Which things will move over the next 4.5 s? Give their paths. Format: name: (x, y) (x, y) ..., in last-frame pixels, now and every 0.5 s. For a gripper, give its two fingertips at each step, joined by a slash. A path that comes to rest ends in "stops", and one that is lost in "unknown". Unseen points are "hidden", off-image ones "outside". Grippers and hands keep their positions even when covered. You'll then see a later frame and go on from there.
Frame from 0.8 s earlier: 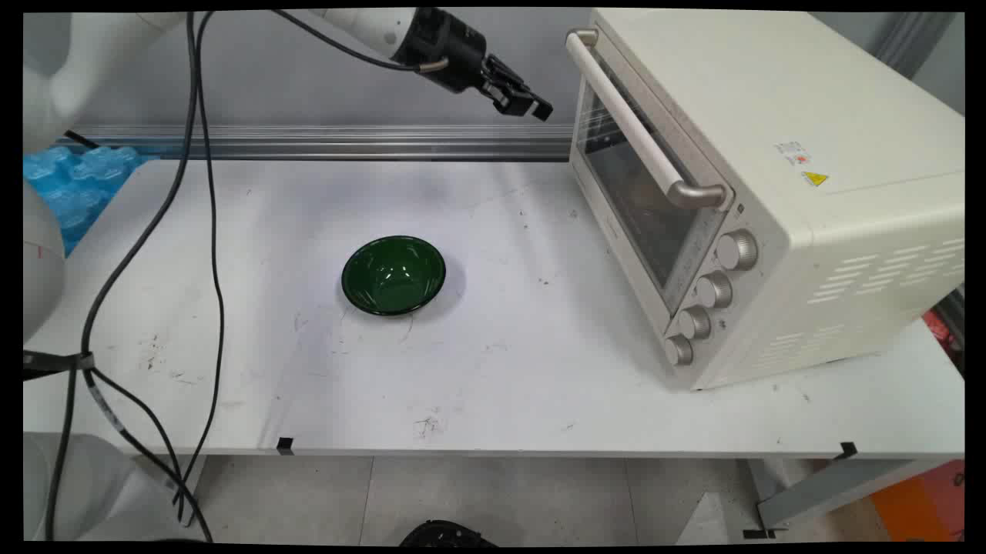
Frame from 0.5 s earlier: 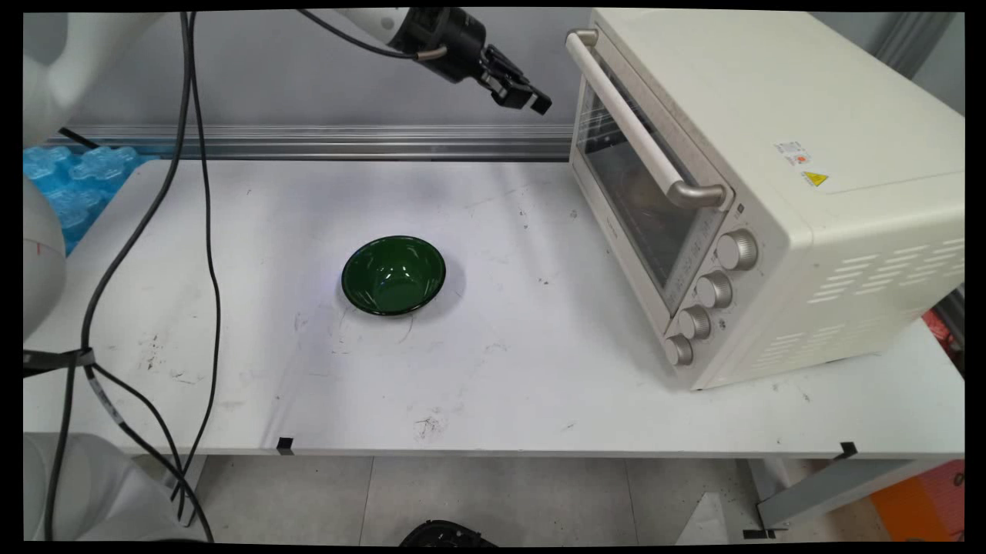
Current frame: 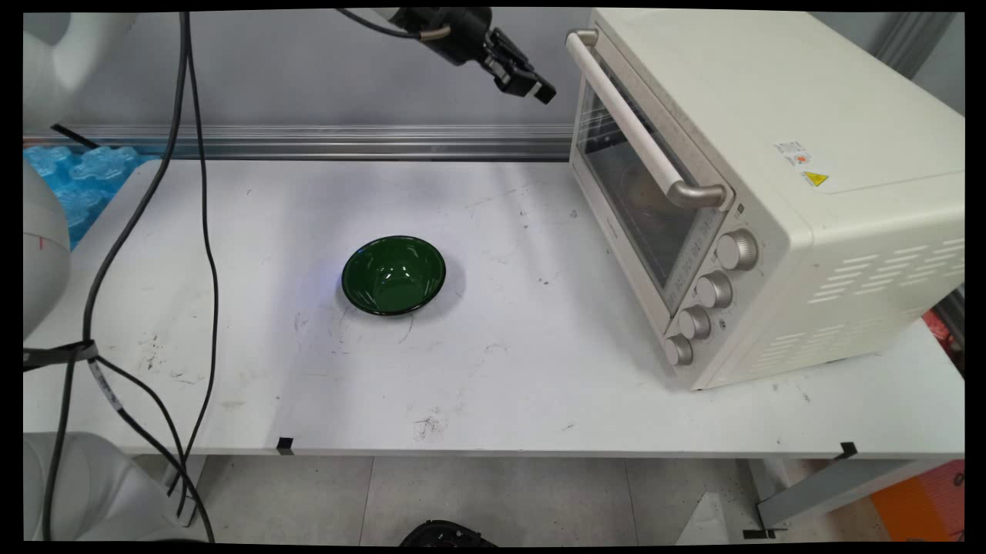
oven door with glass window: (639, 177) (639, 177) (639, 177) (639, 177) (634, 178) (624, 180) (612, 183) (592, 191) (578, 198) (565, 209)
black robot gripper: (547, 102)/(553, 92) (576, 78)/(582, 69) (609, 75)/(616, 66) (630, 89)/(637, 79) (626, 109)/(632, 99) (608, 125)/(613, 115) (589, 141)/(593, 132) (561, 156)/(567, 147) (542, 171)/(549, 162) (509, 187)/(517, 177)

